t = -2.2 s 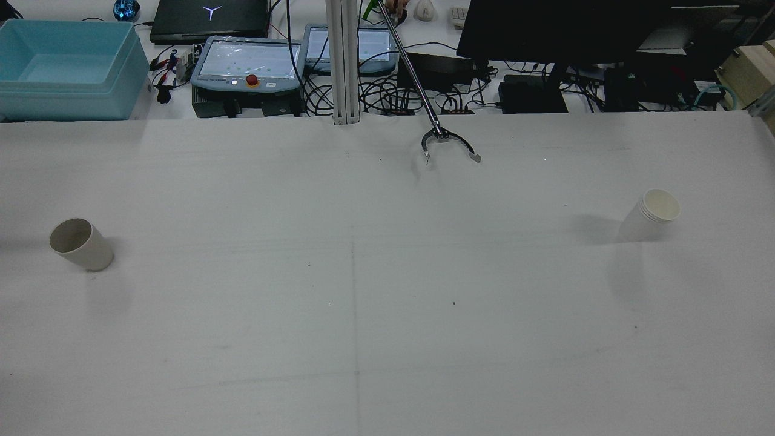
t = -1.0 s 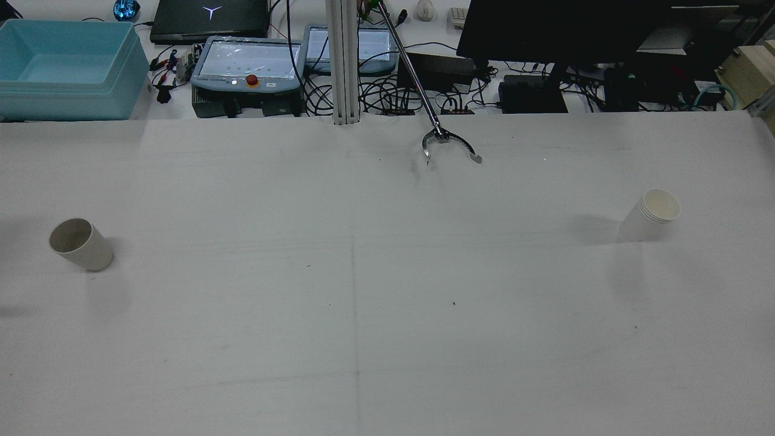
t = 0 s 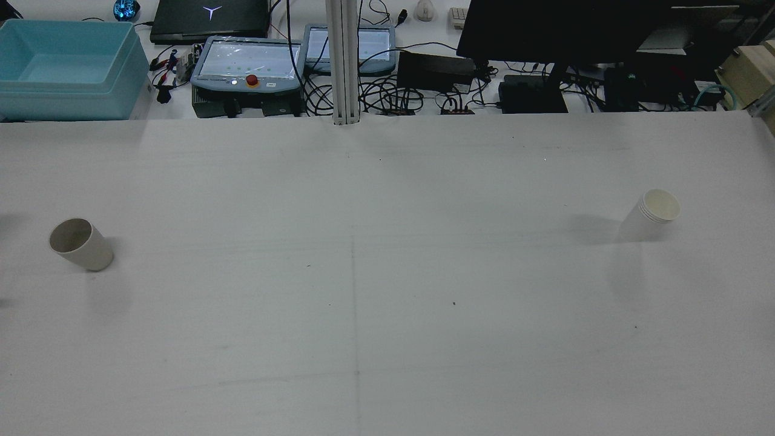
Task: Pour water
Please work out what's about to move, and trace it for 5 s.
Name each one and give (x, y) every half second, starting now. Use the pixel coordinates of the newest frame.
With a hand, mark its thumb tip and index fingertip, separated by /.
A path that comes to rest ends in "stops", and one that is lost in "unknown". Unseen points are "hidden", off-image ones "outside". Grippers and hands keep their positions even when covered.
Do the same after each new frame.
beige paper cup: (81, 245) (81, 245) (81, 245) (81, 245) (81, 245) (79, 245) (71, 245) (66, 237) (66, 200) (47, 171) (49, 169)
left robot hand: outside outside (42, 292)/(57, 198) (62, 284)/(76, 195) (82, 283)/(97, 196) (93, 276)/(103, 201) (89, 269)/(100, 222) (88, 257)/(100, 231) (92, 221)/(100, 192) (77, 192)/(83, 162) (79, 191)/(85, 162)
right robot hand: outside outside outside outside outside outside outside outside outside (737, 105)/(755, 33) (725, 173)/(727, 94)

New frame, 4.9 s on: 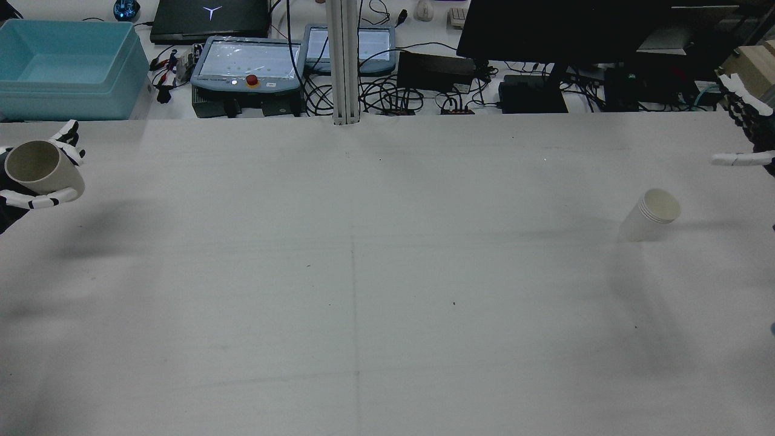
beige paper cup: (45, 170) (56, 168) stops
left robot hand: (75, 191)/(81, 162) (86, 189)/(92, 160) stops
right robot hand: (713, 159)/(719, 73) (735, 190)/(734, 125) (713, 174)/(716, 113) (687, 189)/(690, 131) (659, 191)/(665, 129) (651, 203)/(656, 138) (645, 216)/(648, 149) (648, 222)/(651, 155) (655, 224)/(659, 159) (663, 226)/(667, 162) (649, 229)/(650, 169)

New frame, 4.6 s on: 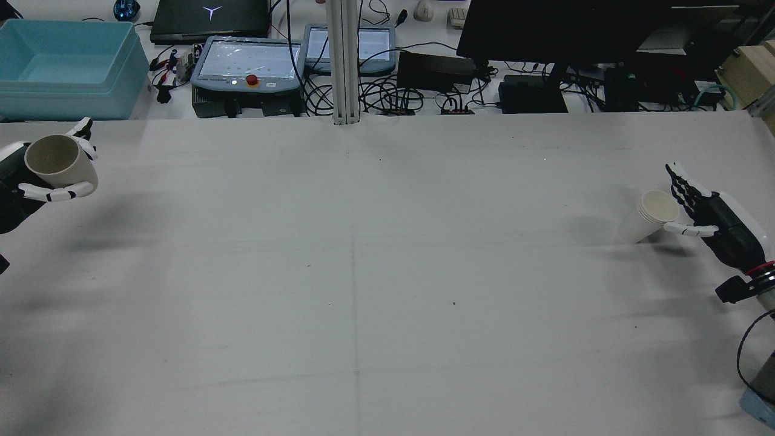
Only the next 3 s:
beige paper cup: (62, 165) (59, 166) (57, 167) (55, 169) (84, 154) (186, 130) (343, 175)
white paper cup: (649, 217) (647, 216) (646, 216) (649, 217) (658, 200) (677, 152) (689, 113)
left robot hand: (91, 185)/(96, 156) (89, 187)/(94, 158) (87, 188)/(92, 160) (86, 189)/(90, 161) (113, 176)/(119, 147) (212, 156)/(219, 125) (360, 204)/(371, 175)
right robot hand: (665, 226)/(670, 163) (643, 230)/(643, 172) (626, 232)/(622, 181) (628, 228)/(624, 198) (635, 208)/(630, 192) (651, 163)/(646, 146) (658, 123)/(653, 106)

